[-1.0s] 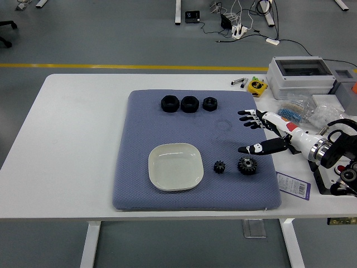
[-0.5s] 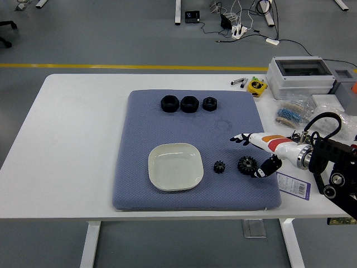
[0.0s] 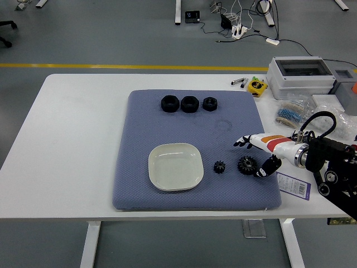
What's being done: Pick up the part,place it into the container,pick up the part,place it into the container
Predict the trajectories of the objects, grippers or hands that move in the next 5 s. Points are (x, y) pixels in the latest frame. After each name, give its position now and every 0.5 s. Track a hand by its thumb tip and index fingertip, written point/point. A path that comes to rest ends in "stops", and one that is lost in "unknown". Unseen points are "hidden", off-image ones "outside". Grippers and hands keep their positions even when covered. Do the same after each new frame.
large black gear: (247, 166) (247, 166) (247, 165) (248, 163) (227, 152) (186, 163) (164, 171) stops
five-fingered robot hand: (254, 175)/(234, 145) (250, 179)/(234, 152) (249, 176)/(239, 157) (250, 174)/(240, 156) (230, 164)/(218, 145) (189, 174)/(175, 158) (169, 180)/(151, 159) (173, 176)/(150, 139) (192, 165)/(170, 129) (217, 172)/(197, 144) (222, 177)/(203, 154)

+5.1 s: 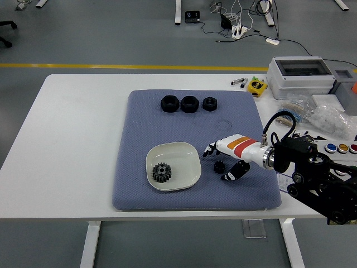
small black gear: (219, 167) (220, 166) (217, 162) (198, 151) (183, 162) (180, 169) stops
five-fingered robot hand: (221, 178)/(203, 156) (224, 172)/(213, 160) (221, 168)/(209, 157) (201, 158)/(190, 147) (186, 168)/(172, 150) (185, 167)/(165, 127) (197, 143)/(192, 102) (226, 122)/(228, 89) (250, 114)/(239, 99) (266, 94)/(249, 101) (271, 94)/(250, 101)

